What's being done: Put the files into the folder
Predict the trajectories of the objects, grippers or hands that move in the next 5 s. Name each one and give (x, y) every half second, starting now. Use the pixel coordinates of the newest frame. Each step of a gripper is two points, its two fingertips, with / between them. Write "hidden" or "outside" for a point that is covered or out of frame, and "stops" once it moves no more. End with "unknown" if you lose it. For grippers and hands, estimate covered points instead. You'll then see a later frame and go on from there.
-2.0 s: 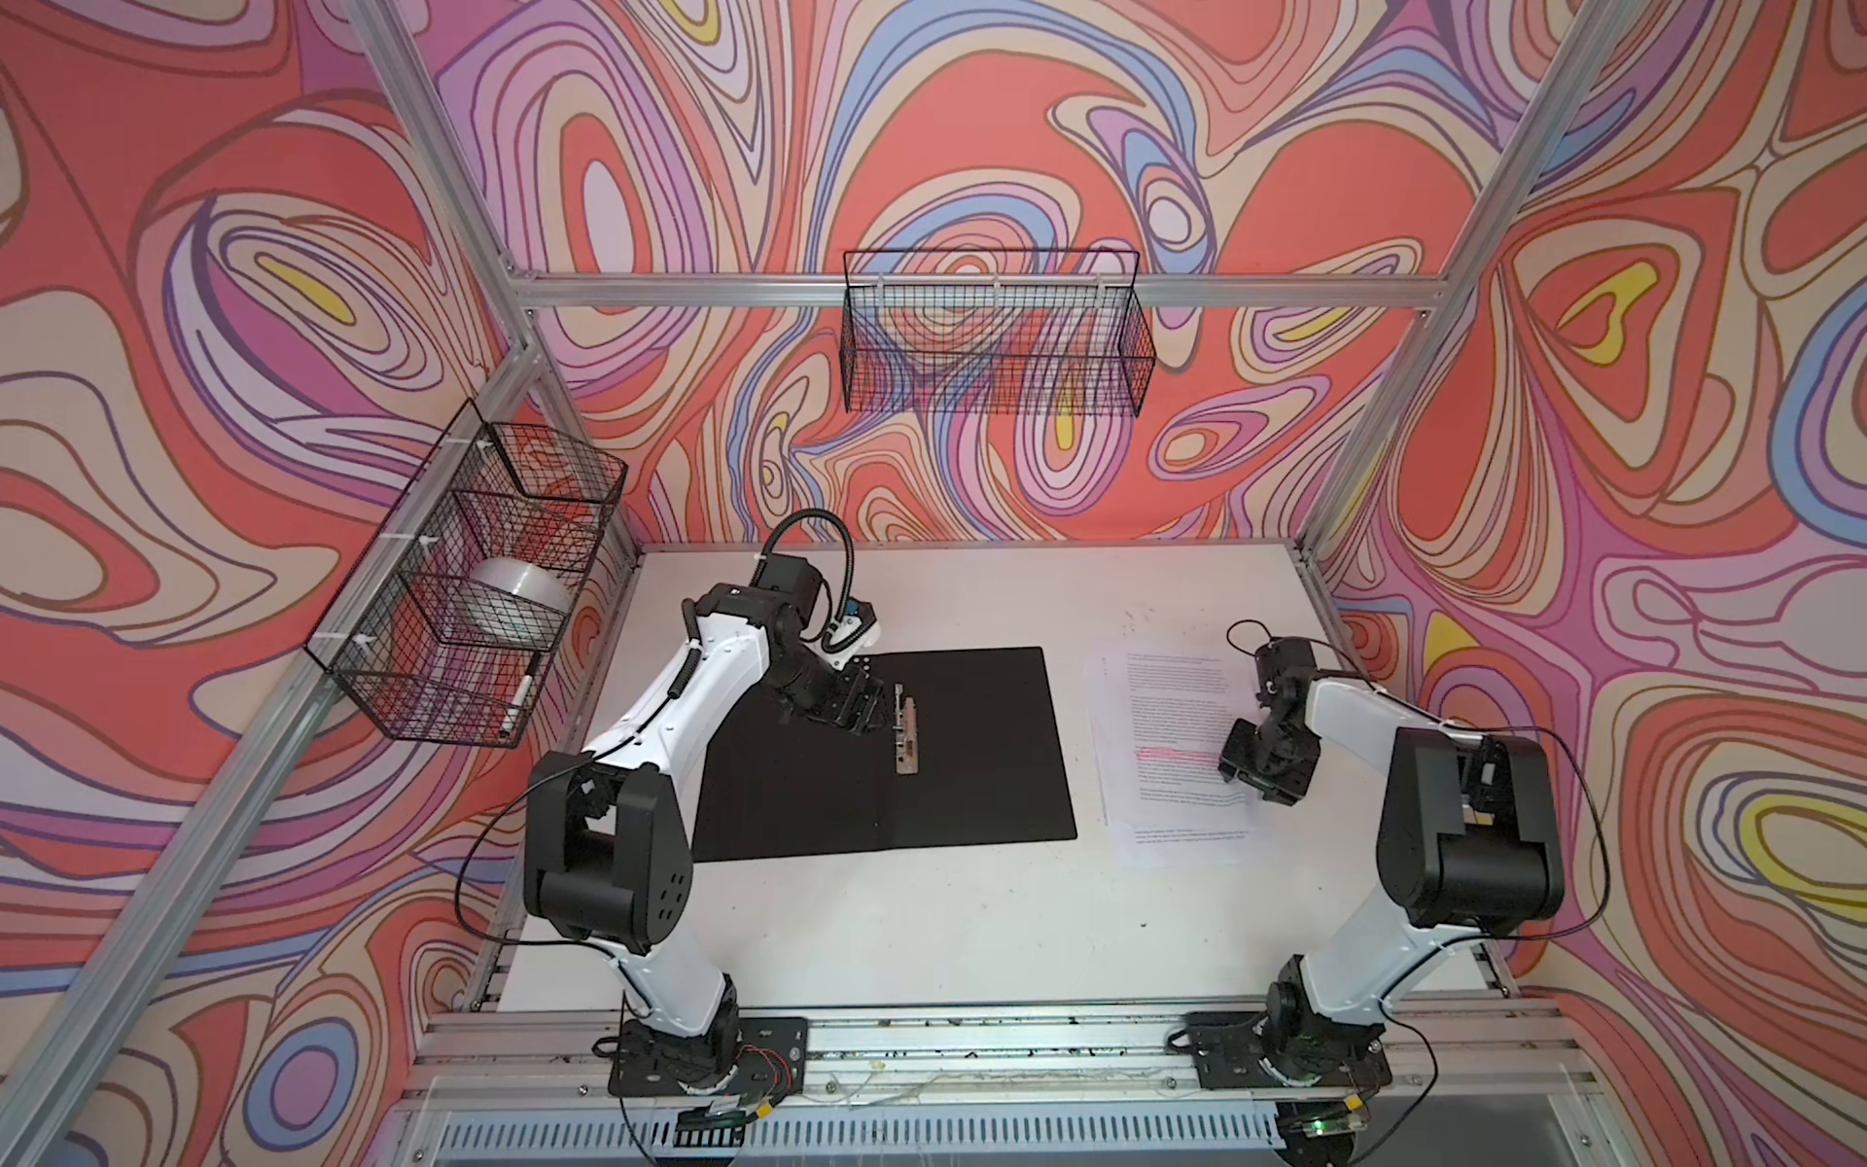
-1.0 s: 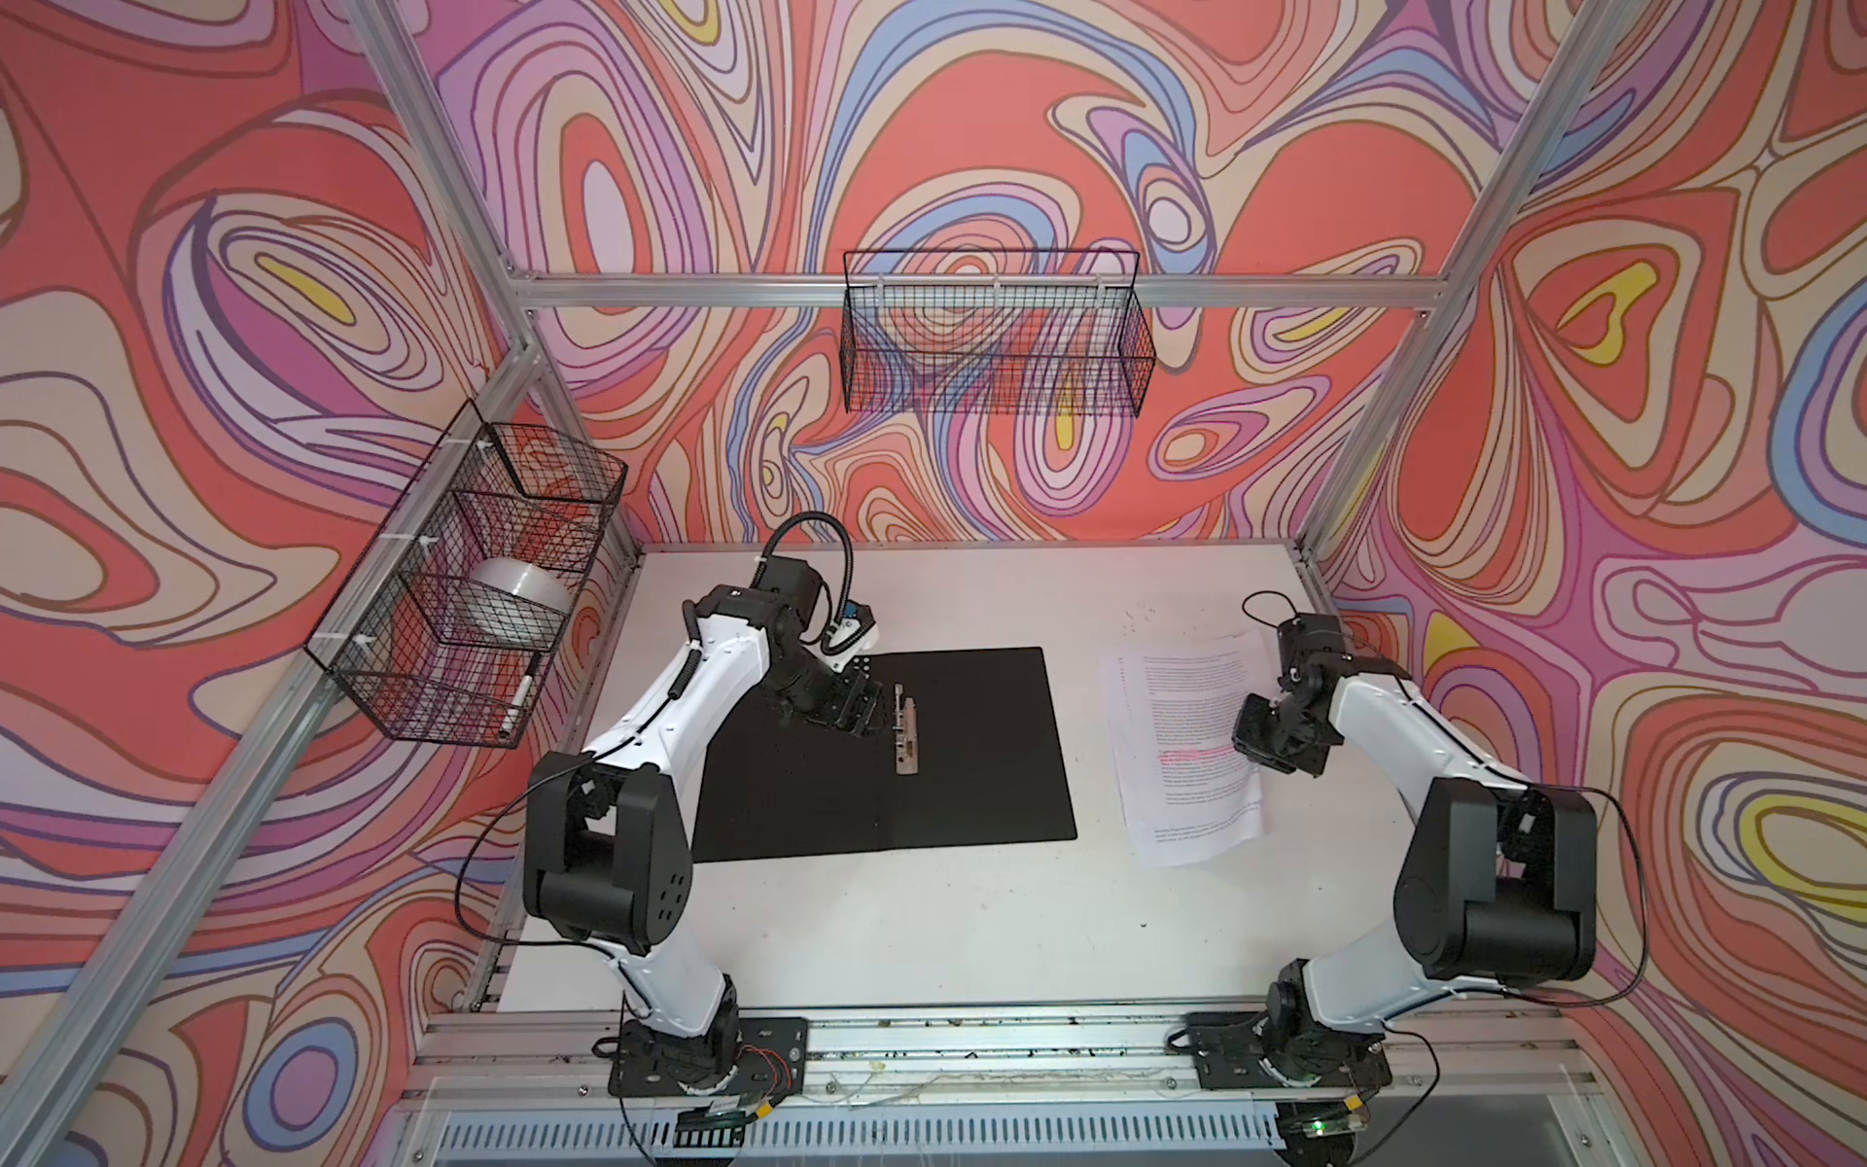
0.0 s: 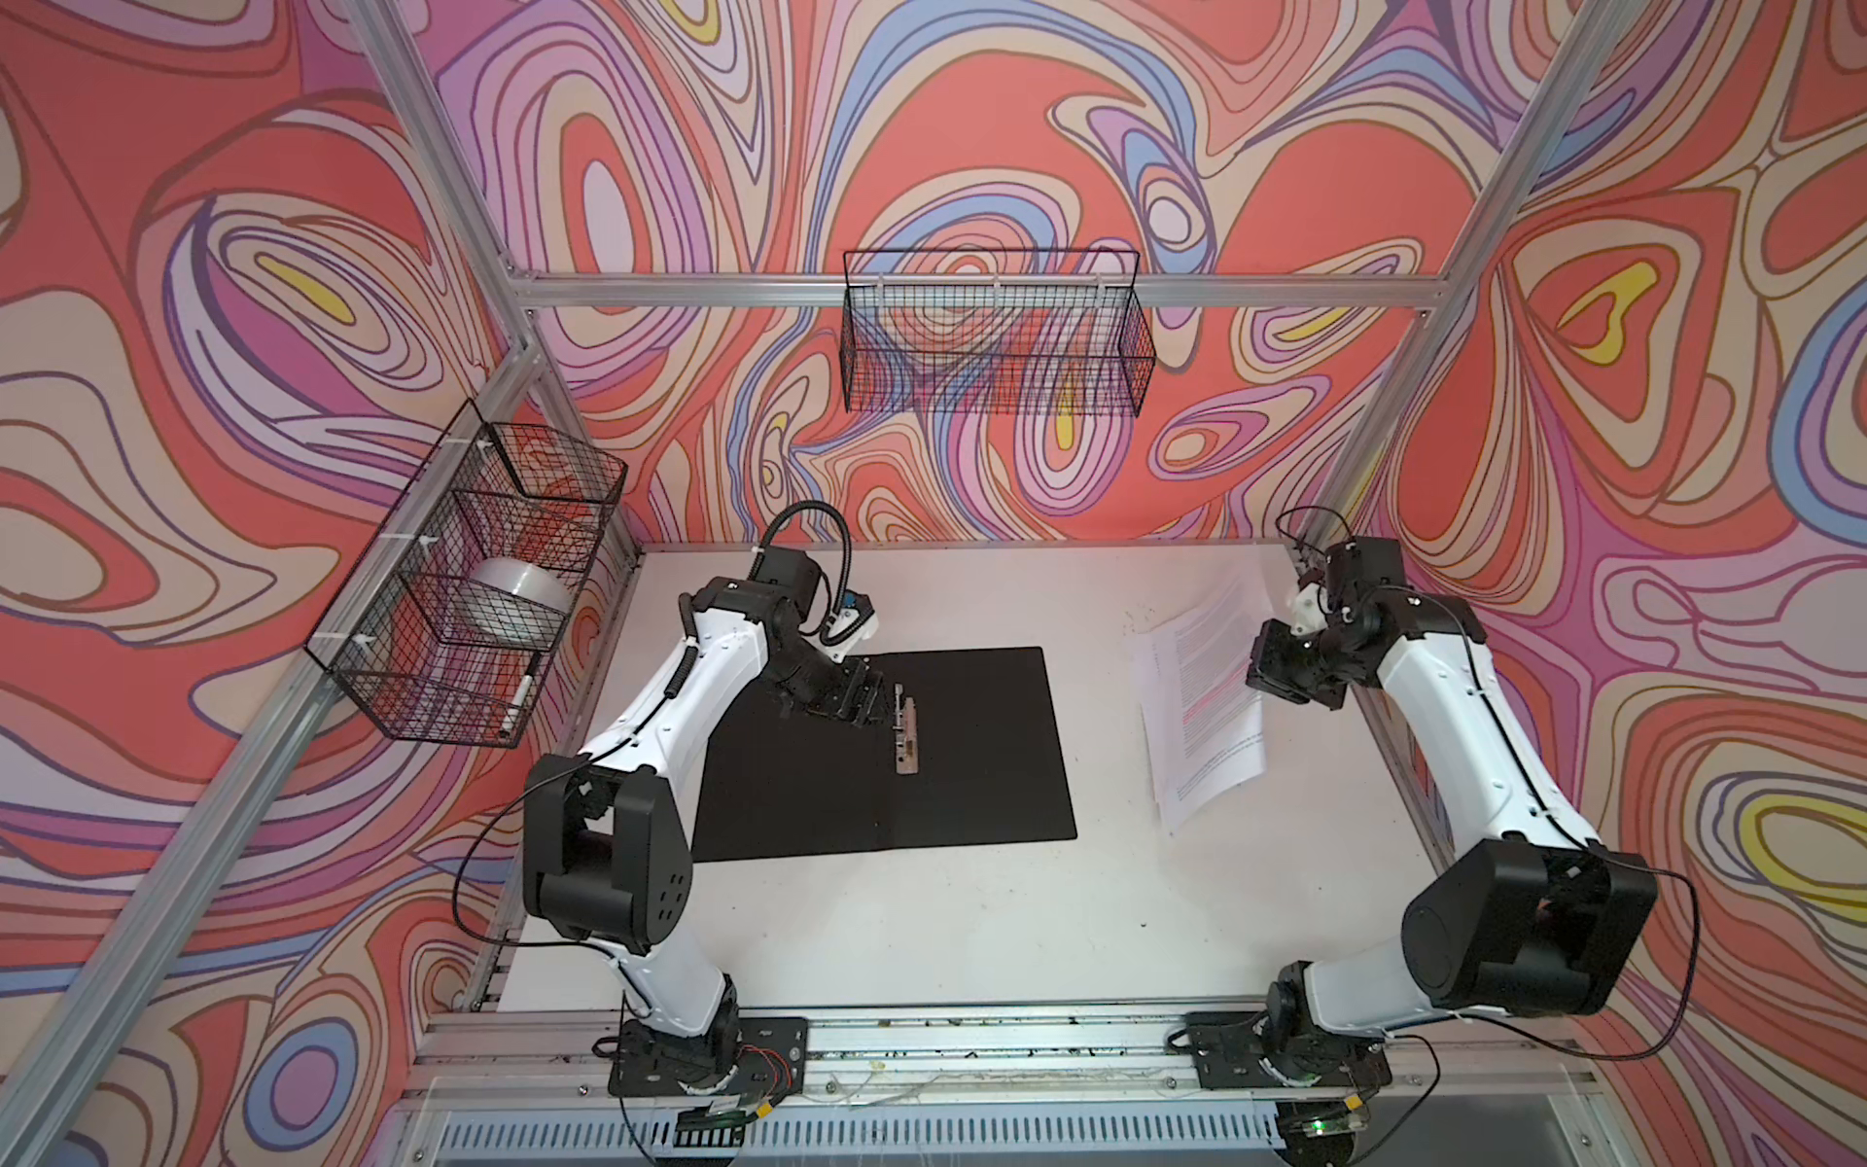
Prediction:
printed white paper sheets: (1205, 694) (1191, 653) (1107, 640) (1047, 681) (1041, 732) (1039, 748) (1031, 753) (1026, 757) stops
robot's left gripper: (843, 712)/(889, 721) (846, 707)/(892, 713) (840, 697)/(887, 700) (815, 676)/(862, 670) (815, 683)/(862, 677) (816, 684)/(863, 678) (821, 685)/(867, 680) (822, 689)/(867, 686) (821, 699)/(866, 696) (821, 706)/(866, 703) (821, 715)/(866, 711)
robot's right gripper: (1250, 680)/(1251, 681) (1227, 647)/(1229, 648) (1130, 615)/(1131, 616) (1080, 661)/(1081, 662) (1097, 726)/(1098, 727) (1080, 766)/(1104, 775) (1098, 754)/(1125, 764) (1095, 724)/(1119, 735) (1081, 719)/(1097, 726) (1067, 726)/(1084, 733) (1082, 742)/(1106, 754)

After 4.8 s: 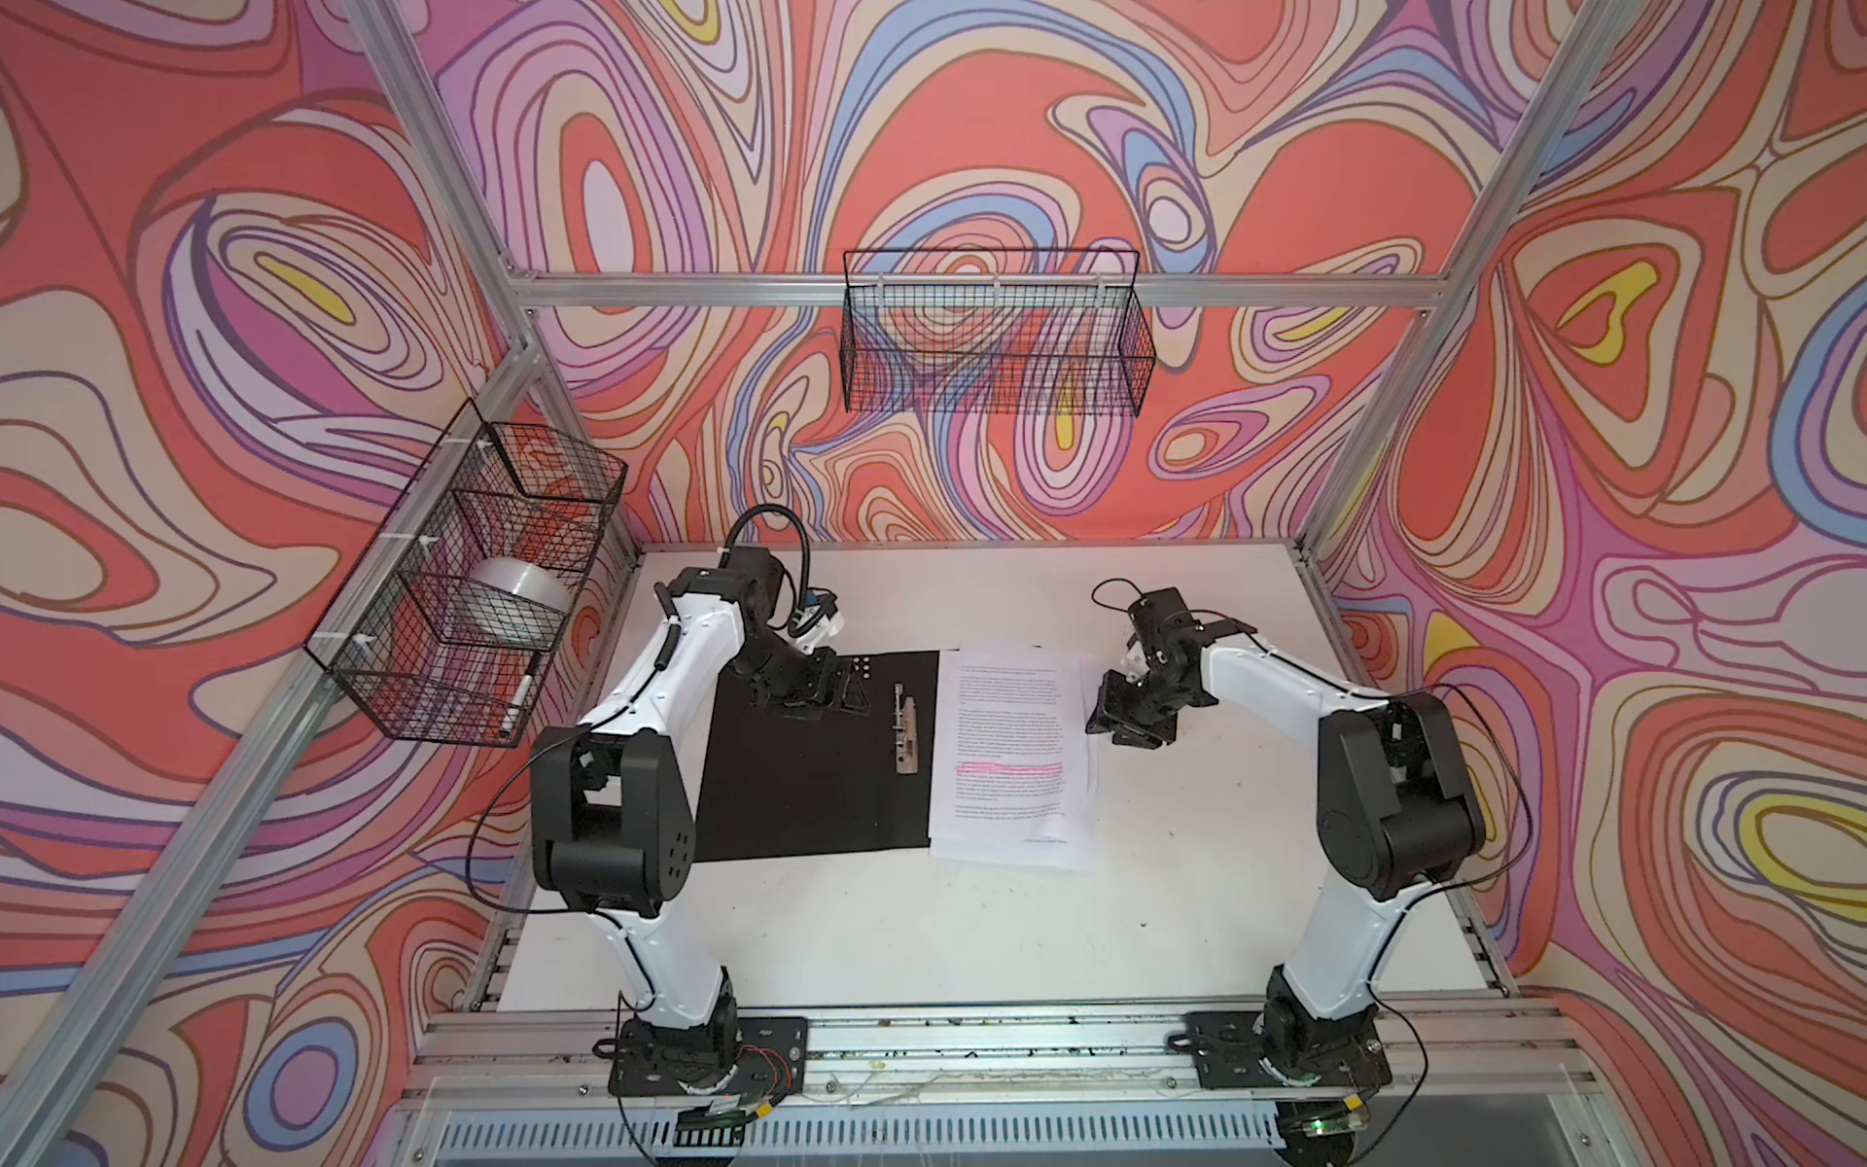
robot's left gripper: (821, 715)/(865, 711) (821, 714)/(865, 710) (821, 714)/(865, 710) (821, 714)/(865, 710) (821, 714)/(865, 710) (822, 706)/(866, 701) (845, 677)/(890, 674) (844, 706)/(881, 733) (867, 758)/(877, 814) (918, 793)/(912, 860) (933, 783)/(927, 856)
robot's right gripper: (1087, 730)/(1111, 741) (1078, 745)/(1103, 759) (1070, 753)/(1093, 768) (1057, 747)/(1073, 759) (1046, 734)/(1060, 742) (1040, 725)/(1058, 733) (1053, 703)/(1076, 711) (1043, 633)/(1059, 638) (996, 617)/(1014, 618) (985, 599)/(1004, 600) (978, 608)/(996, 608)

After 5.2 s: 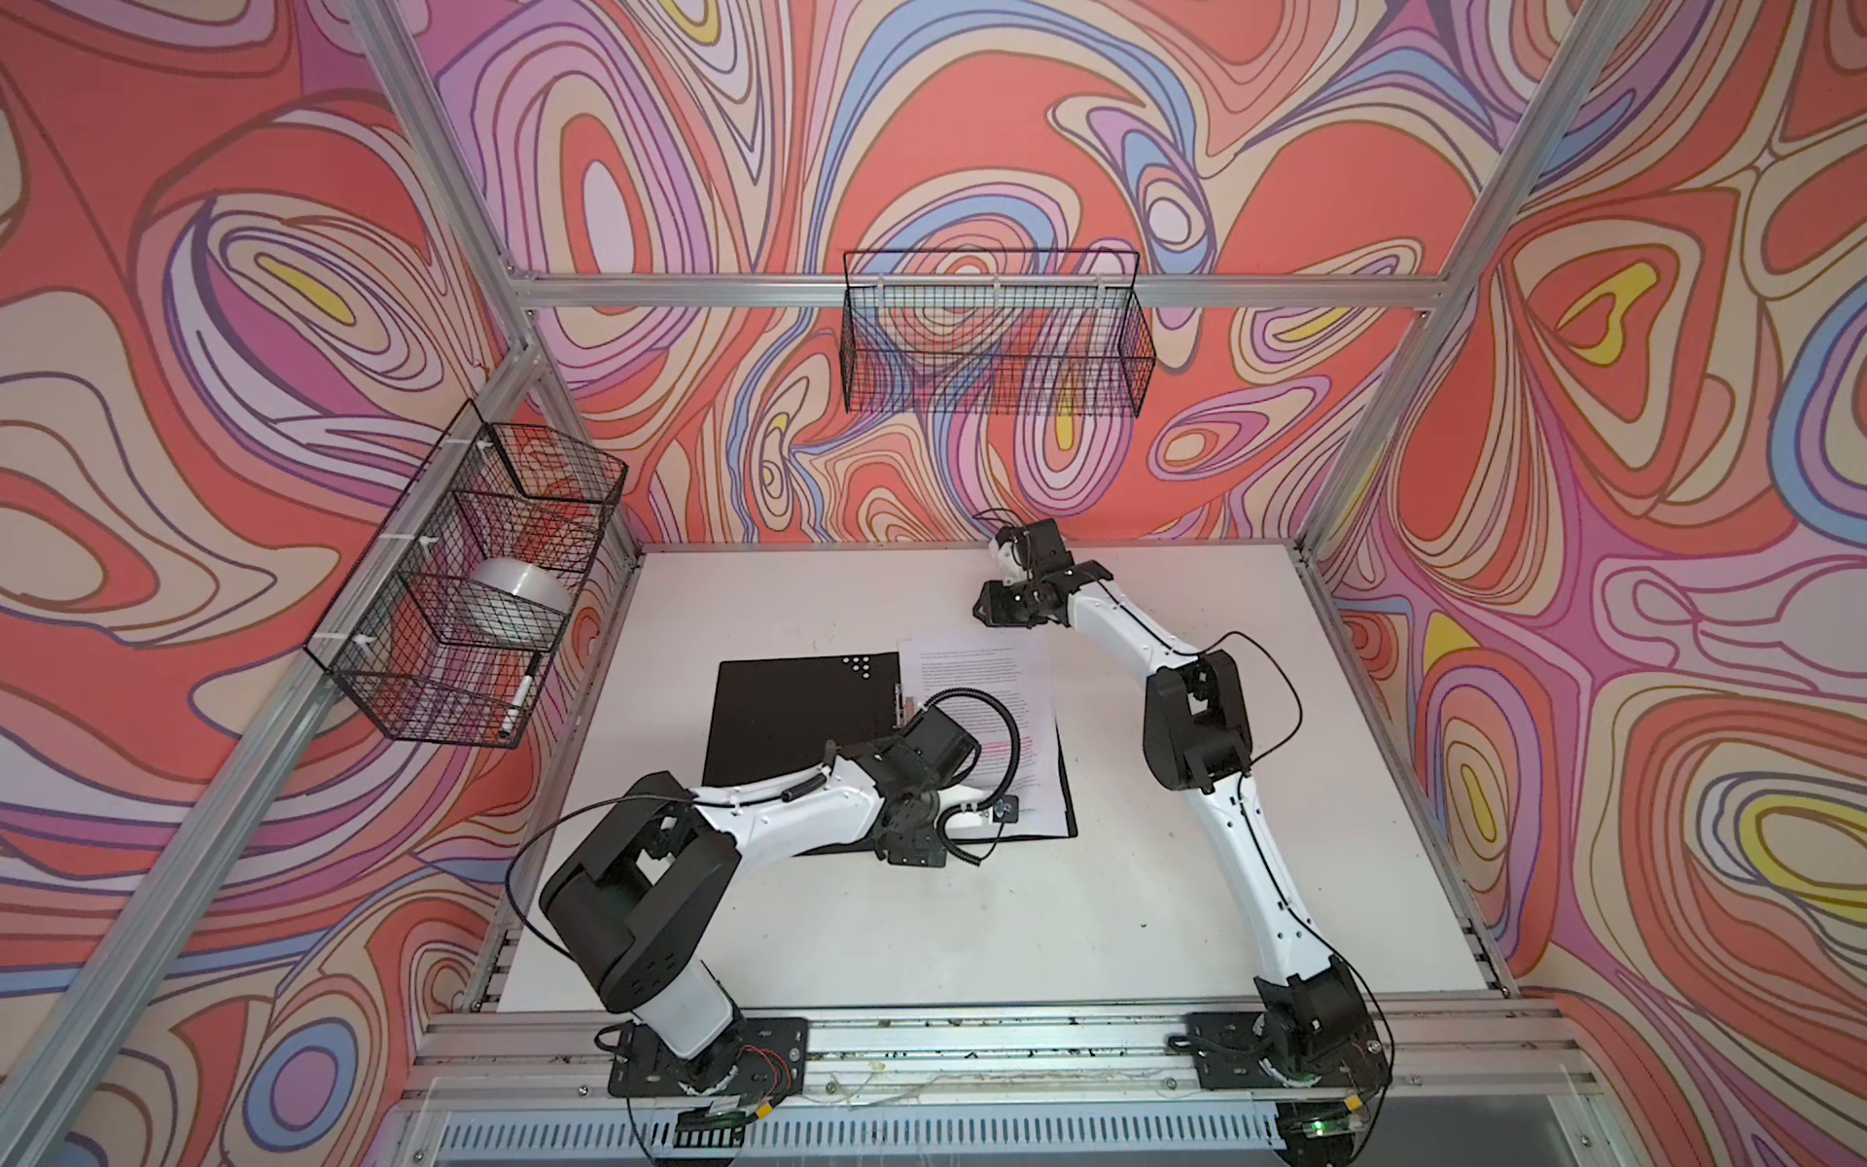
robot's left gripper: (936, 773)/(931, 845) (936, 767)/(933, 837) (935, 765)/(933, 835) (916, 769)/(920, 839) (871, 703)/(911, 761) (848, 712)/(906, 727) (871, 779)/(926, 782) (891, 805)/(946, 808) (904, 817)/(957, 816) (909, 821)/(961, 824) (889, 793)/(944, 804)
robot's right gripper: (974, 611)/(993, 611) (967, 623)/(985, 623) (963, 638)/(979, 636) (982, 608)/(1003, 607) (1042, 653)/(1054, 655) (1049, 755)/(1055, 757) (1030, 791)/(1034, 792) (1034, 805)/(1038, 805) (1033, 814)/(1037, 814) (1029, 812)/(1037, 813) (1037, 763)/(1055, 767)

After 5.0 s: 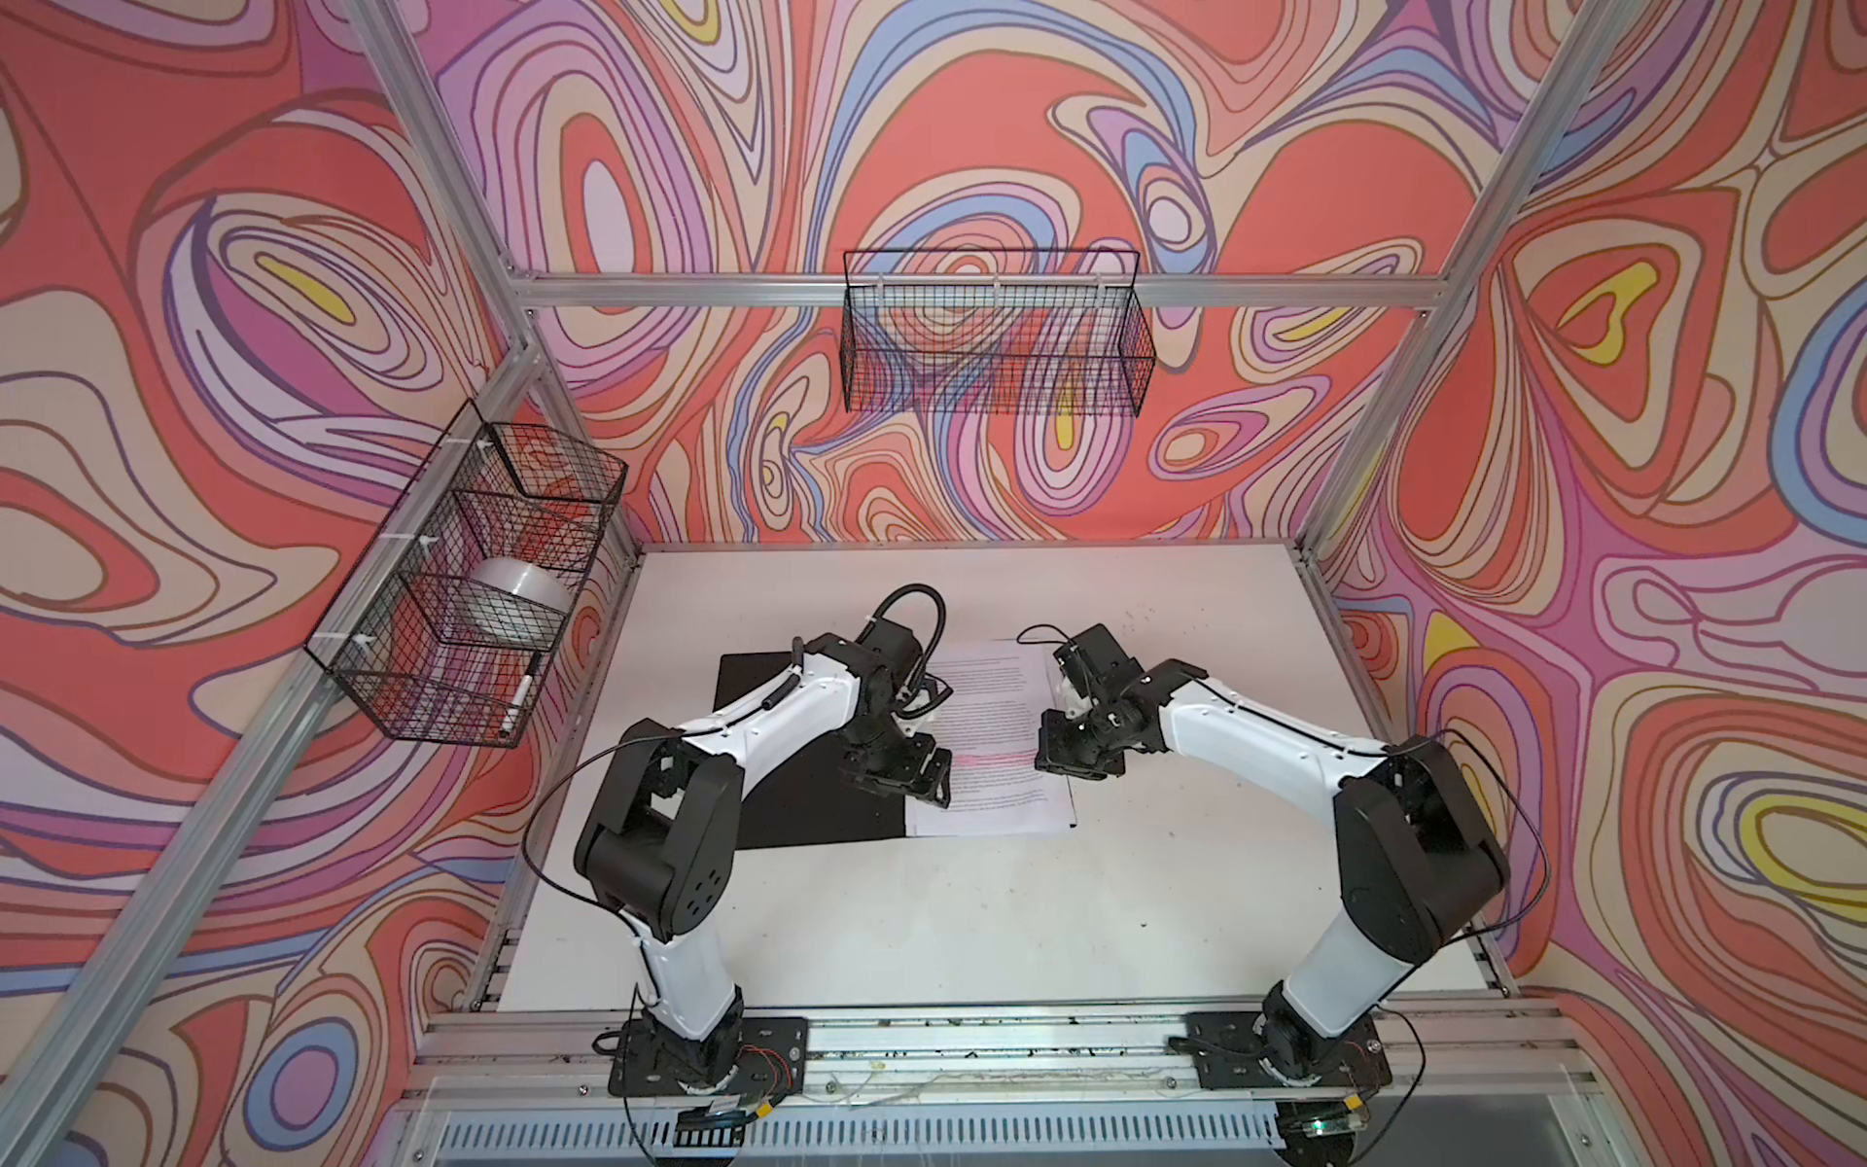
robot's left gripper: (889, 793)/(944, 804) (890, 805)/(946, 812) (899, 812)/(954, 815) (906, 813)/(960, 815) (871, 773)/(929, 781) (860, 733)/(918, 735) (874, 723)/(929, 723) (886, 724)/(939, 722) stops
robot's right gripper: (1037, 763)/(1055, 767) (1049, 759)/(1070, 767) (1044, 764)/(1063, 772) (1042, 770)/(1058, 776) (1048, 765)/(1067, 771) (1045, 714)/(1063, 720) (1036, 707)/(1052, 712) (1029, 703)/(1044, 708) (1034, 698)/(1052, 702) (1036, 666)/(1054, 672) (1036, 664)/(1054, 669)

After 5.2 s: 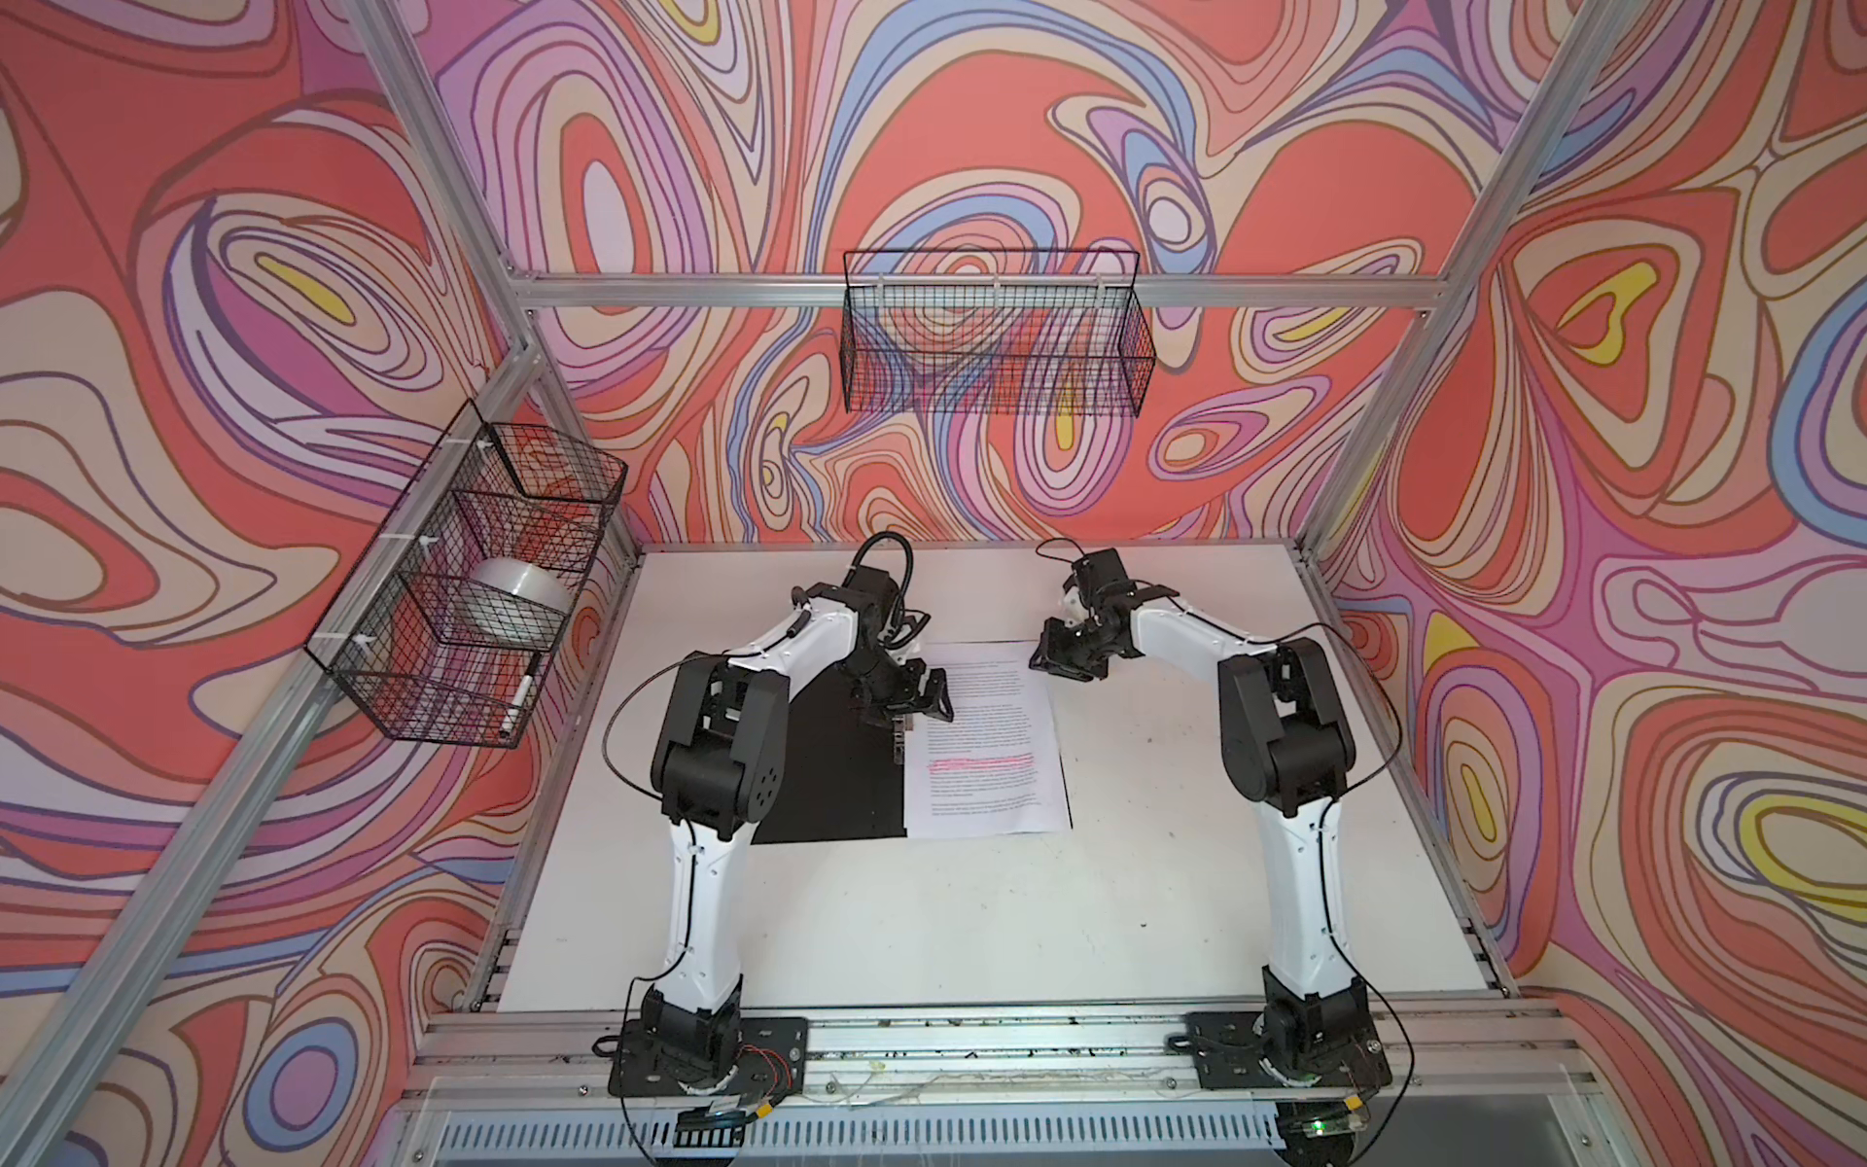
robot's left gripper: (896, 724)/(951, 718) (897, 724)/(953, 718) (886, 721)/(945, 716) (887, 726)/(946, 719) (890, 729)/(948, 721) (889, 729)/(947, 721) (890, 729)/(948, 721) (891, 729)/(948, 721) (891, 727)/(949, 719) (873, 733)/(932, 723) (845, 731)/(903, 715)
robot's right gripper: (1032, 664)/(1049, 669) (1031, 667)/(1047, 672) (1031, 667)/(1047, 672) (1031, 667)/(1047, 672) (1030, 651)/(1046, 656) (1030, 652)/(1047, 656) (1031, 659)/(1048, 664) (1027, 665)/(1043, 670) (1026, 666)/(1043, 671) (1053, 683)/(1069, 688) (1012, 803)/(1024, 803)

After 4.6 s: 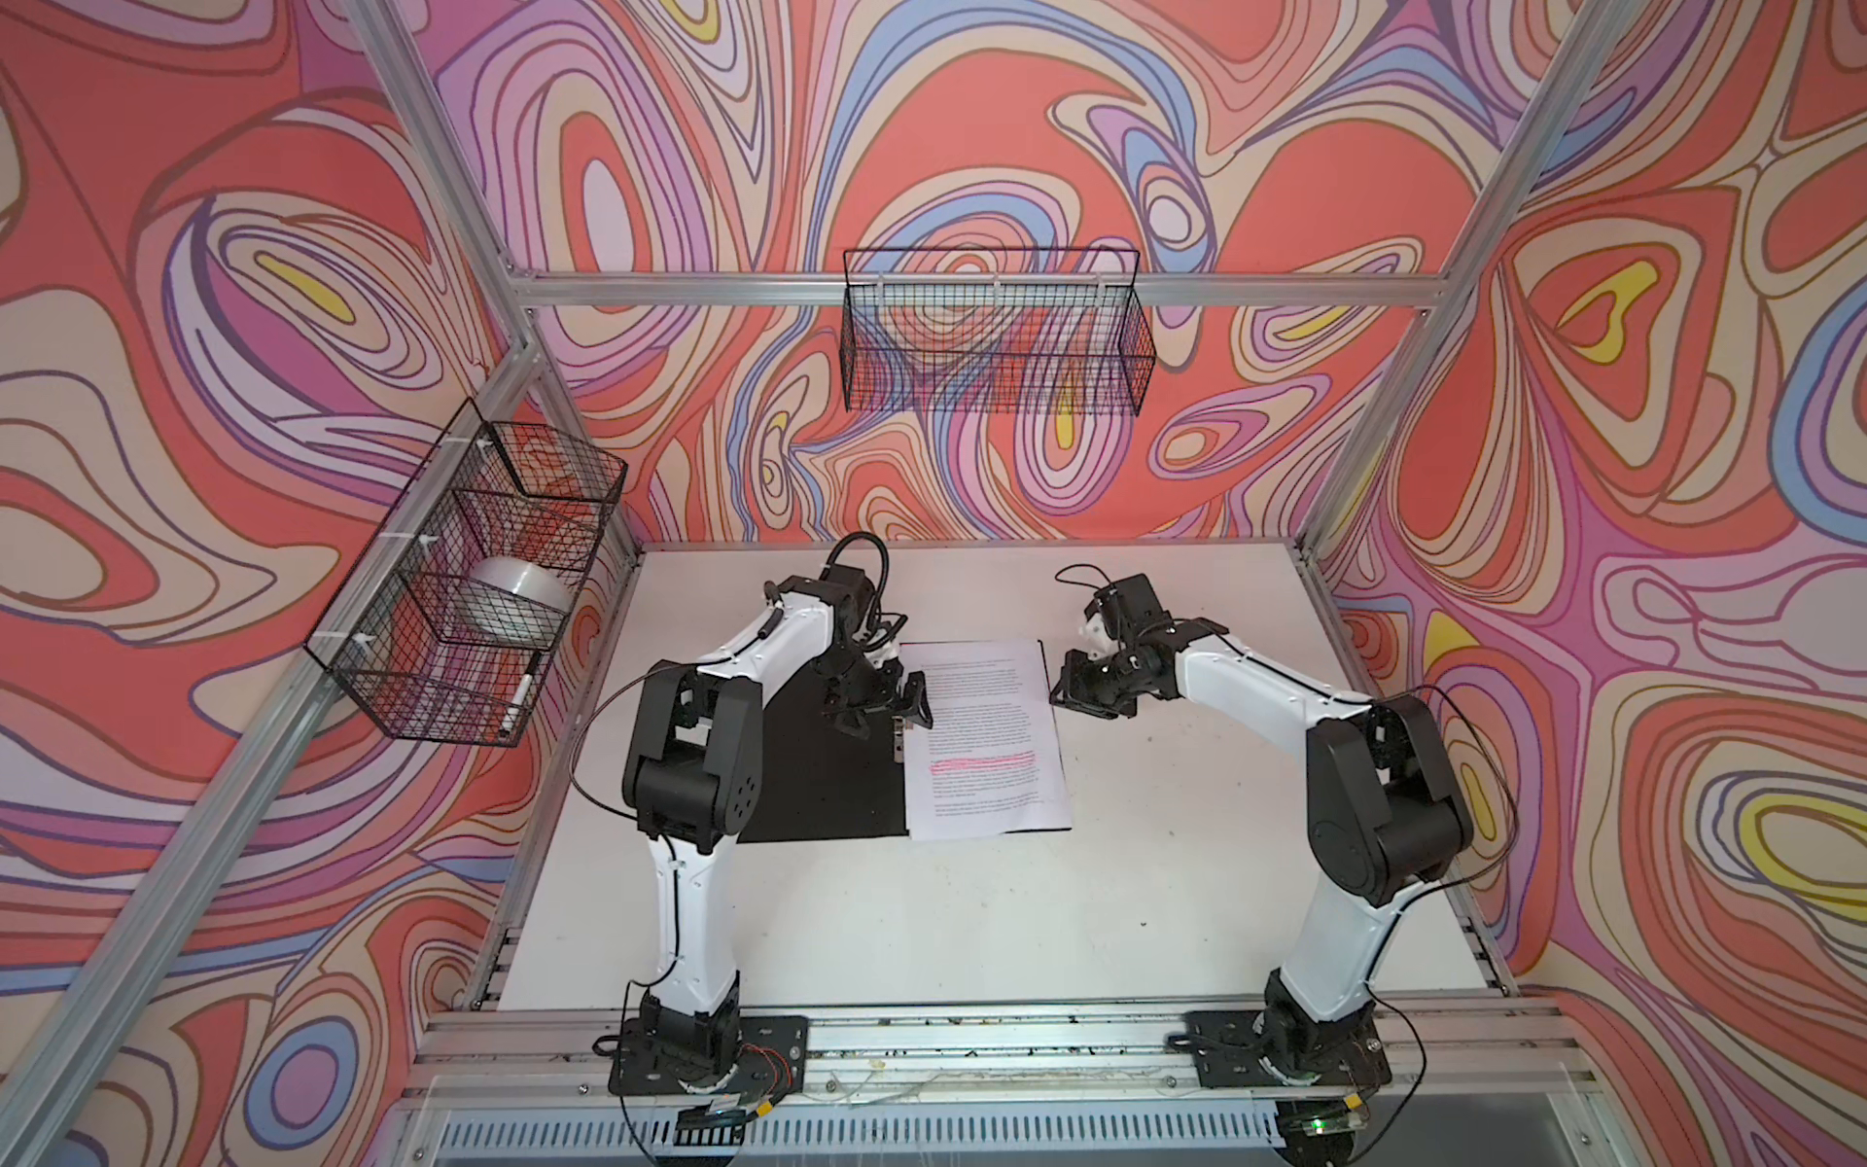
robot's left gripper: (870, 737)/(929, 727) (833, 723)/(890, 705) (827, 722)/(884, 703) (828, 727)/(885, 709) (827, 739)/(883, 721) (822, 740)/(878, 720) (822, 741)/(878, 721) (825, 741)/(880, 720) (833, 717)/(887, 698) (859, 701)/(914, 687) (865, 703)/(919, 688)
robot's right gripper: (1049, 701)/(1064, 705) (1015, 816)/(1027, 816) (1001, 842)/(1014, 840) (989, 833)/(1002, 831) (946, 843)/(959, 841) (908, 862)/(921, 859) (899, 850)/(912, 847) (900, 852)/(913, 849) (949, 756)/(960, 756) (1027, 732)/(1035, 733) (1027, 763)/(1033, 764)

